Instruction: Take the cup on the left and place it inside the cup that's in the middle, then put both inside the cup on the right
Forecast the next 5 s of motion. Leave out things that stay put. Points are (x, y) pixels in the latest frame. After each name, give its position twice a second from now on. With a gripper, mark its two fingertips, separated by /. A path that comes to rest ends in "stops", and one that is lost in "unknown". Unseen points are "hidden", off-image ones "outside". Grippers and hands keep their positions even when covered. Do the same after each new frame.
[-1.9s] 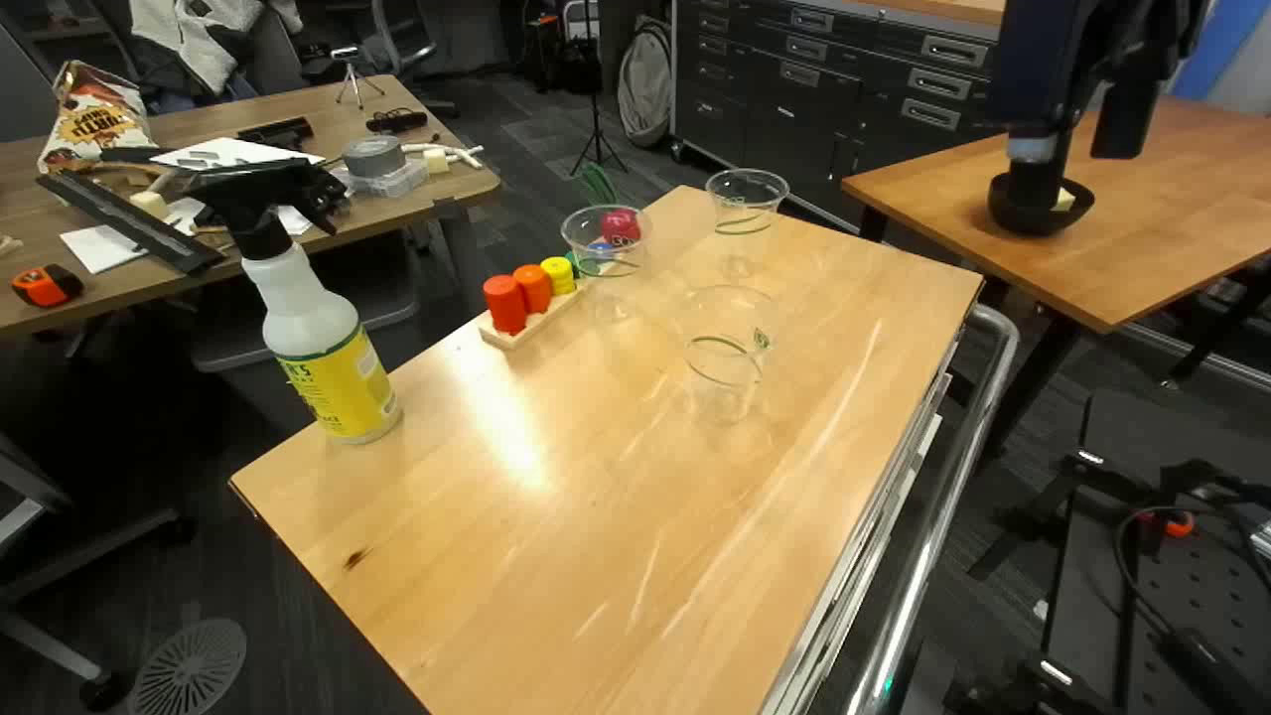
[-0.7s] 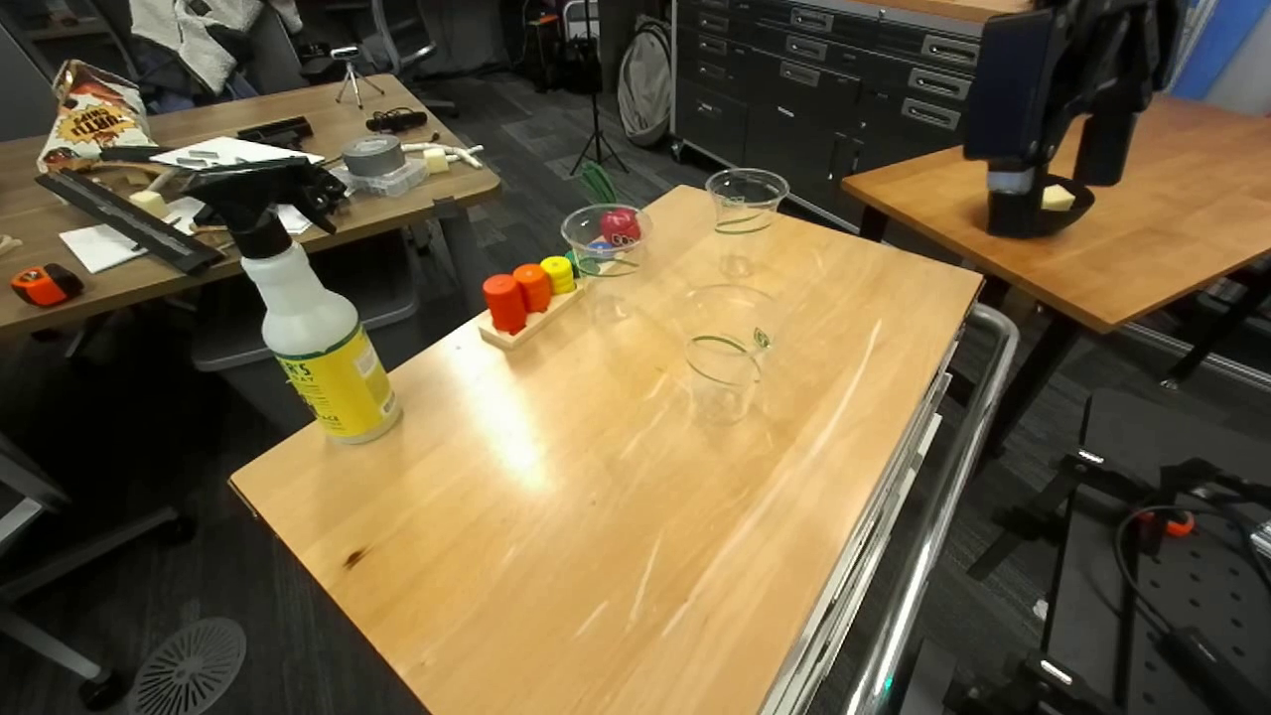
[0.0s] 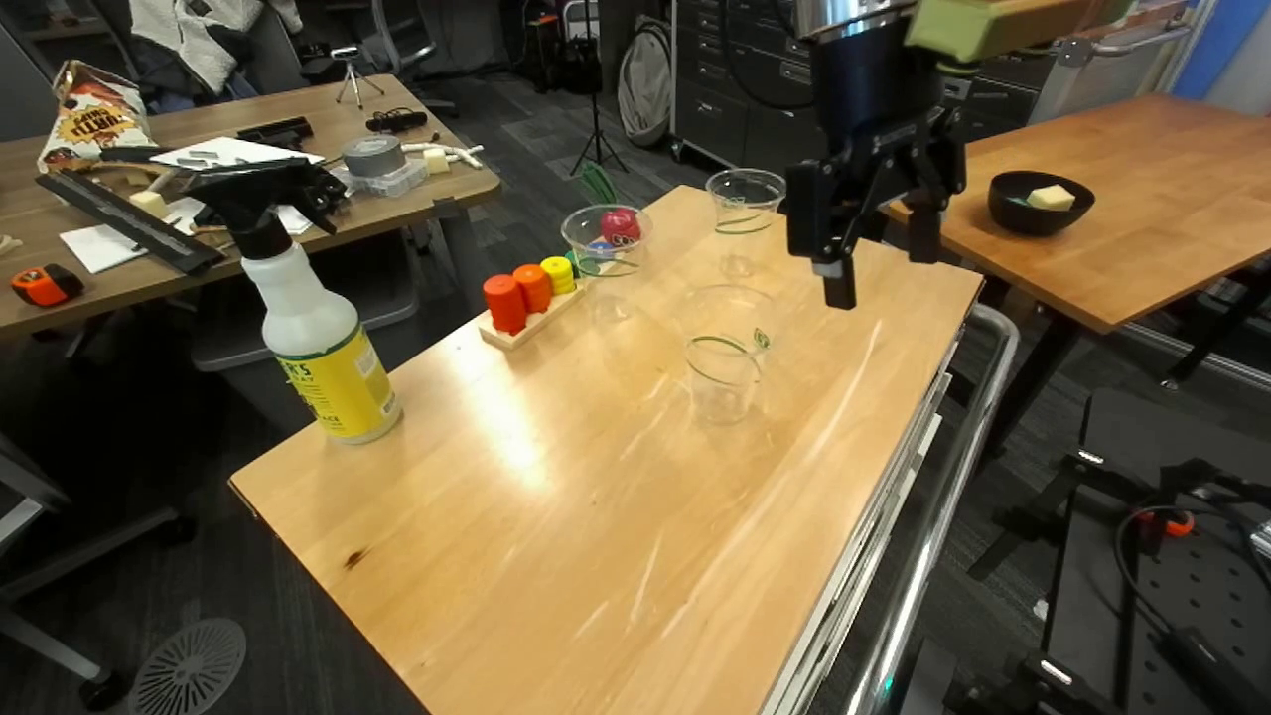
clear plastic cup: (727, 352) (727, 352) (727, 352) (723, 333) (696, 255) (634, 112) (594, 98) (587, 170) (602, 215) (608, 256) (606, 258)
gripper: (923, 265)/(848, 309) (826, 275)/(750, 311) (795, 344)/(754, 369) (767, 335)/(764, 336) (758, 282)/(754, 282) (683, 74)/(679, 72) (636, 96)/(633, 95) (625, 172)/(622, 171) (646, 210)/(643, 210) (666, 210)/(616, 203) (698, 196)/(620, 193)

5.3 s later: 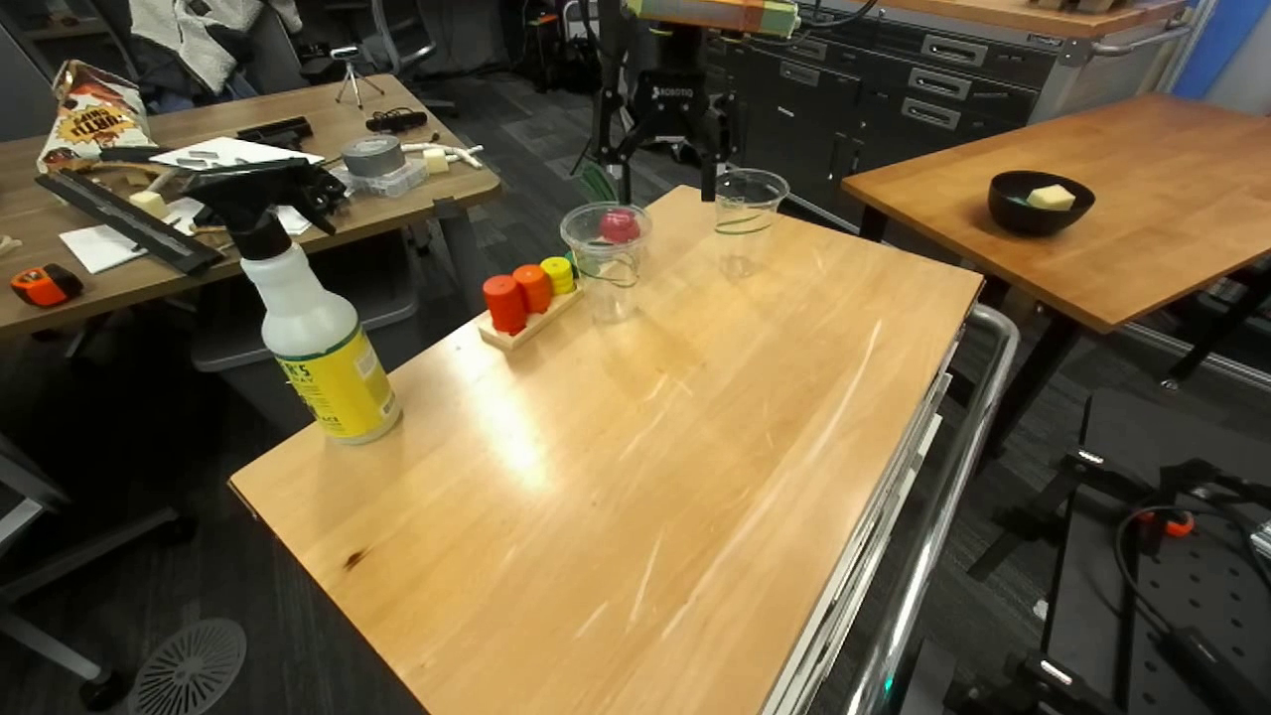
clear plastic cup: (606, 258) (606, 258) (604, 242) (603, 225) (602, 209) (664, 78) (761, 63) (794, 107) (778, 110) (768, 120) (755, 157)
clear plastic cup: (608, 262) (608, 262) (606, 247) (605, 231) (604, 214) (664, 84) (759, 70) (792, 114) (776, 117) (767, 126) (755, 163)
gripper: (708, 207)/(631, 211) (693, 219)/(618, 225) (668, 236)/(631, 240) (647, 245)/(639, 246) (643, 198)/(637, 198) (708, 52)/(702, 48) (826, 54)/(819, 50) (849, 105)/(843, 102) (825, 103)/(819, 99) (819, 120)/(813, 117) (796, 133)/(791, 130)

